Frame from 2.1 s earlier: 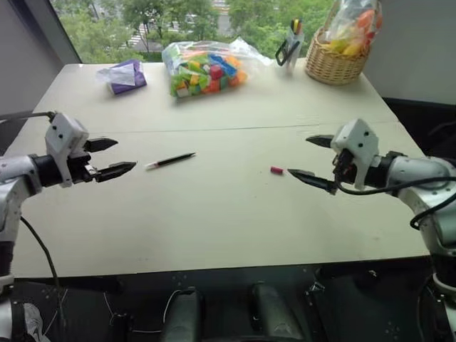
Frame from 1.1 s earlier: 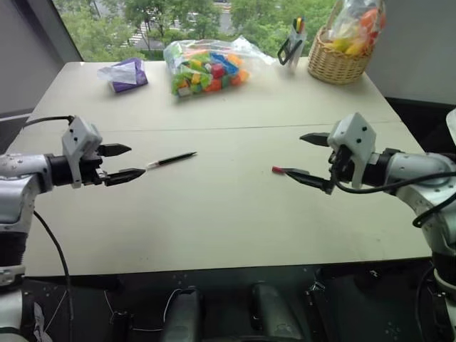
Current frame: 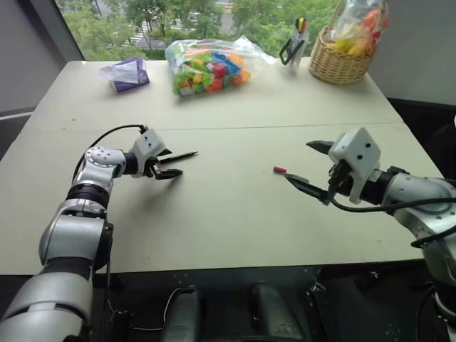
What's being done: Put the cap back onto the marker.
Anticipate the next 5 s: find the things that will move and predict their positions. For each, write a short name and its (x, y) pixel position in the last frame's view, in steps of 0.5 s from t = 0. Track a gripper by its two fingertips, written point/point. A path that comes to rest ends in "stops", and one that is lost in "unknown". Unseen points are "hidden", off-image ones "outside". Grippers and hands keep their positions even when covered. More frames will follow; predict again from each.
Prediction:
black marker: (172, 160) (173, 162) (174, 165) (177, 168) (187, 174) (187, 174) (184, 172) (191, 176) (200, 180) (206, 178) (210, 177)
red marker cap: (278, 170) (278, 170) (278, 170) (278, 170) (278, 170) (278, 170) (278, 170) (277, 170) (273, 170) (257, 174) (249, 175)
left gripper: (172, 152)/(183, 172) (173, 156)/(181, 171) (173, 161)/(179, 169) (176, 166)/(179, 170) (187, 172)/(189, 177) (187, 172)/(190, 177) (183, 171)/(186, 176) (191, 175)/(193, 180) (200, 178)/(202, 183) (206, 176)/(208, 181) (210, 175)/(212, 180)
right gripper: (306, 144)/(284, 175) (309, 141)/(285, 172) (310, 140)/(286, 171) (308, 142)/(284, 170) (290, 151)/(273, 174) (284, 155)/(271, 175) (281, 159)/(269, 178) (279, 164)/(273, 173) (273, 168)/(271, 173) (256, 171)/(255, 177) (248, 172)/(247, 178)

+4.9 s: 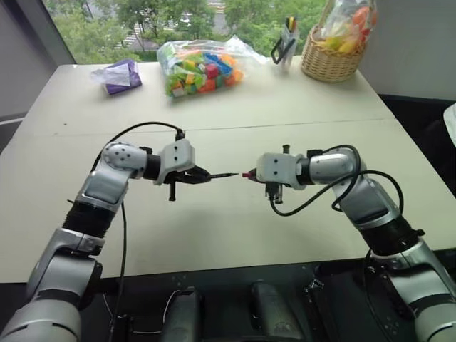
black marker: (210, 177) (211, 177) (211, 178) (212, 179) (213, 179) (213, 178) (213, 178) (212, 177) (217, 176) (171, 162) (125, 191)
red marker cap: (249, 175) (247, 172) (247, 175) (244, 176) (240, 177) (239, 176) (238, 176) (237, 175) hidden (189, 146) (133, 170)
left gripper: (210, 175)/(212, 180) (212, 175)/(212, 180) (211, 176)/(212, 181) (212, 177)/(213, 182) (213, 177)/(214, 182) (213, 176)/(214, 181) (213, 176)/(214, 181) (213, 175)/(214, 180) (217, 174)/(218, 179) (170, 160)/(173, 165) (123, 190)/(129, 192)
right gripper: (249, 172)/(247, 178) (247, 170)/(246, 175) (247, 172)/(246, 177) (244, 173)/(244, 179) (241, 174)/(240, 180) (239, 173)/(239, 179) (239, 173)/(238, 179) (238, 172)/(238, 178) (232, 167)/(234, 195) (253, 162)/(249, 188) (254, 164)/(249, 189)

